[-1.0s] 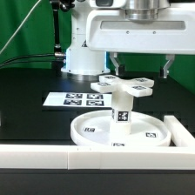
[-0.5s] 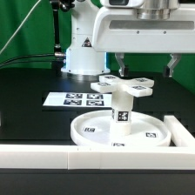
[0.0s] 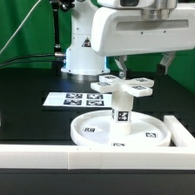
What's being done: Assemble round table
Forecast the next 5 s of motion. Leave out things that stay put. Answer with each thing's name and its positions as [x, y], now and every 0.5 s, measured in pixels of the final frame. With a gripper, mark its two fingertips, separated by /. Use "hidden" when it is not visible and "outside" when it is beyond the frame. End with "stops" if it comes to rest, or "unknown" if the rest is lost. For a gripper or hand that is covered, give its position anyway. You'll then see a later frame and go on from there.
gripper: [128, 78]/[157, 74] [130, 80]/[149, 74] [129, 81]/[139, 73] [120, 84]/[126, 74] [117, 89]/[123, 79] [117, 92]/[123, 82] [117, 90]/[123, 83] [113, 88]/[129, 84] [113, 85]/[136, 85] [114, 84]/[138, 86] [116, 83]/[135, 87]

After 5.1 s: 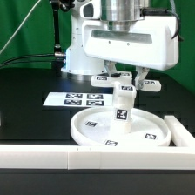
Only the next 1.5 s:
gripper: [116, 83]/[134, 87] [119, 84]/[133, 88] [121, 86]/[126, 90] [121, 68]/[127, 72]

